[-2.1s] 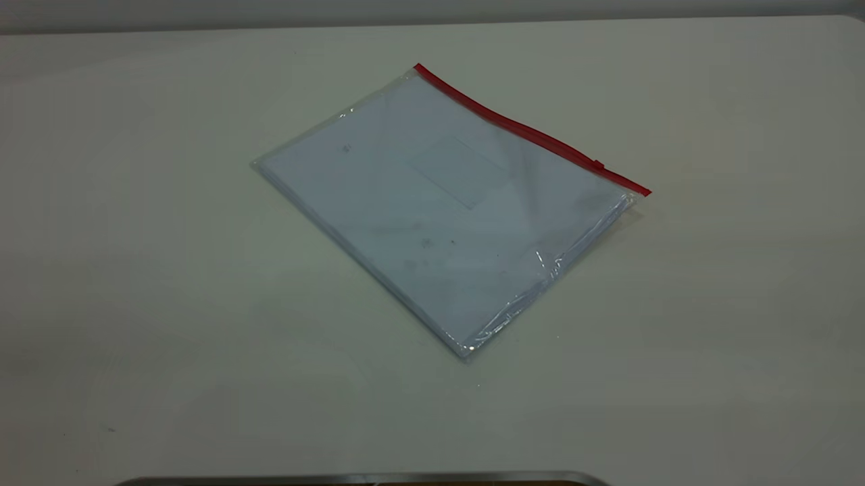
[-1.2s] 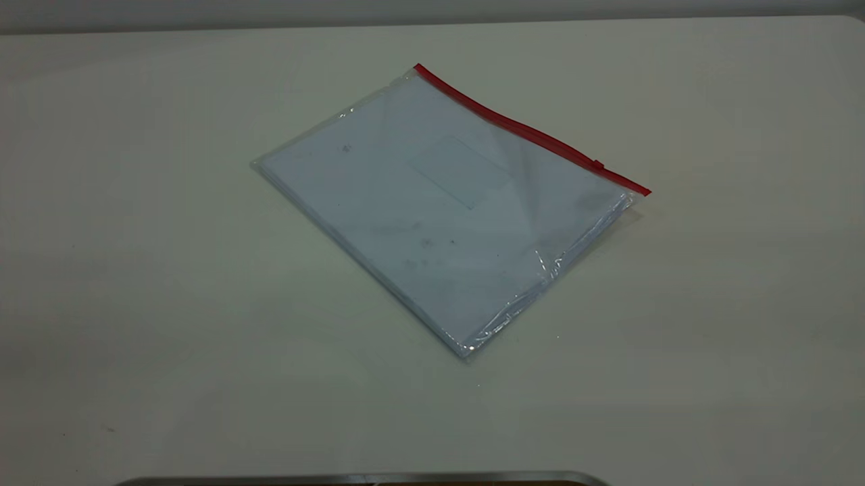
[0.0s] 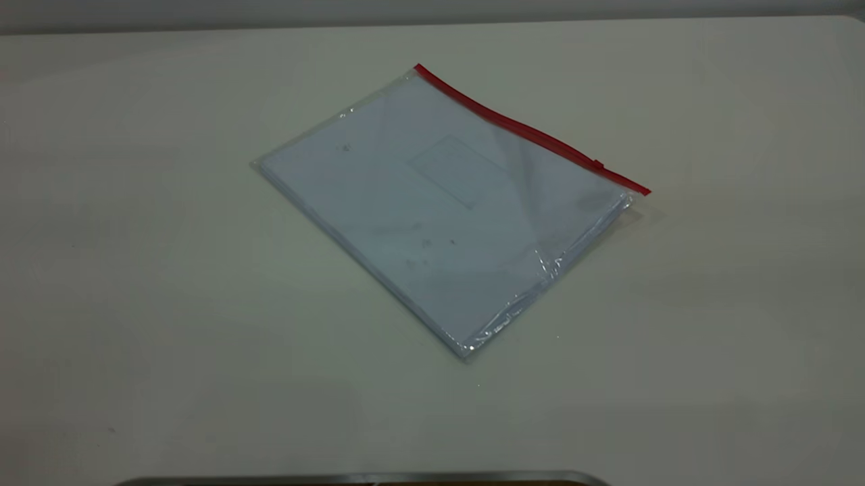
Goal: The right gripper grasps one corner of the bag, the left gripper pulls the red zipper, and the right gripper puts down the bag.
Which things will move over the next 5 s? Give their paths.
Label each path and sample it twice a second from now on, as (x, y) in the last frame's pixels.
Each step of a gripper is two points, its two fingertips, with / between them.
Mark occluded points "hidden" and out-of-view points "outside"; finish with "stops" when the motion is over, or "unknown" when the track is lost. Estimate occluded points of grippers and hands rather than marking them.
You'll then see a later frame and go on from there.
clear document bag with red zipper: (449, 205) (449, 205) (449, 205) (449, 205) (448, 205) (445, 204) (435, 205) (386, 214) (320, 270) (303, 269) (292, 263)
robot's left gripper: outside outside outside outside outside outside outside outside (329, 45)/(348, 65) (361, 91)/(373, 117) (382, 108)/(394, 136)
robot's right gripper: outside outside (774, 98)/(831, 111) (642, 158)/(682, 175) (630, 201)/(663, 219) (599, 193)/(626, 212) (593, 172)/(594, 173) (522, 157)/(523, 157) (460, 173)/(460, 173) (416, 148)/(416, 147) (413, 144)/(413, 144)

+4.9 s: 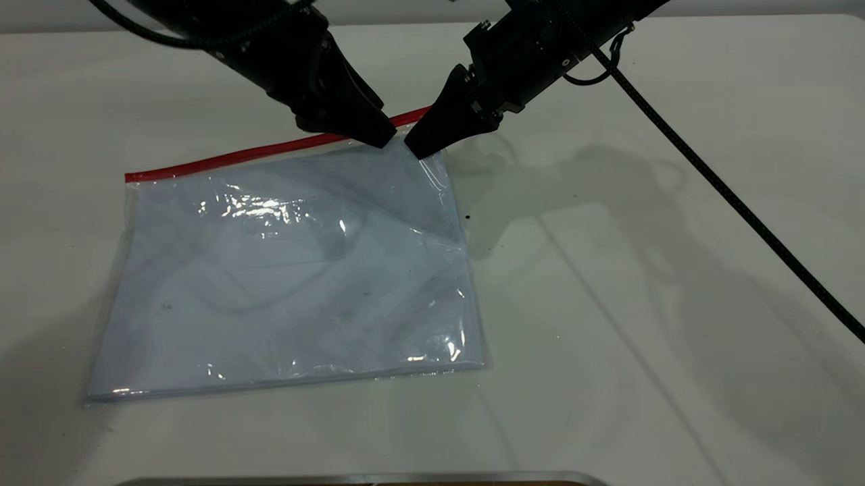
clear document bag with red zipper: (292, 263) (292, 263) (292, 263) (347, 255) (403, 246) (446, 235) (464, 237) (477, 249) stops
robot's left gripper: (379, 109)/(390, 136) (390, 126)/(396, 140) (394, 133)/(395, 135) (400, 124)/(401, 127) (383, 134)/(384, 136) (309, 164)/(310, 166) (267, 177)/(268, 178) (250, 174)/(261, 182) (140, 16)/(179, 27) outside outside
robot's right gripper: (413, 145)/(413, 144) (413, 144)/(413, 143) (414, 142)/(415, 142) (449, 120)/(450, 120) (513, 95)/(514, 95) (567, 85)/(568, 85) (581, 96)/(582, 96) (604, 101)/(615, 98) outside outside outside

